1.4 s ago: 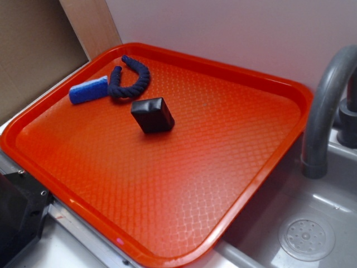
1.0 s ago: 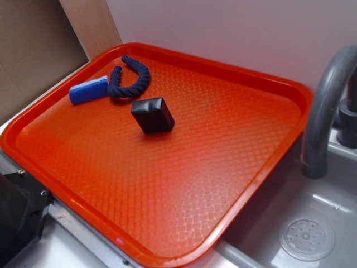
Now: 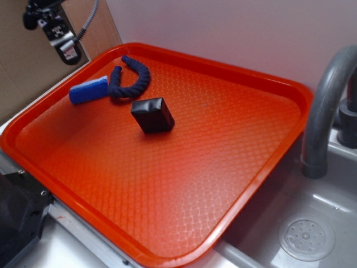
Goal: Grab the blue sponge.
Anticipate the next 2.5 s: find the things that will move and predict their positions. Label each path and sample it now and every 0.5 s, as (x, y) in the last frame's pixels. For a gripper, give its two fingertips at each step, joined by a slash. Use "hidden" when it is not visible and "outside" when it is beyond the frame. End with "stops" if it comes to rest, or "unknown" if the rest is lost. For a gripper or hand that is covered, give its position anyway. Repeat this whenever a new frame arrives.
blue sponge: (89, 90) (89, 90) (89, 90) (88, 92) (80, 92) (69, 64)
robot's right gripper: (66, 44)/(76, 56) (83, 57)/(94, 75) (96, 83)/(103, 100) (98, 89)/(104, 102) (90, 83)/(96, 93) (79, 49)/(92, 59)

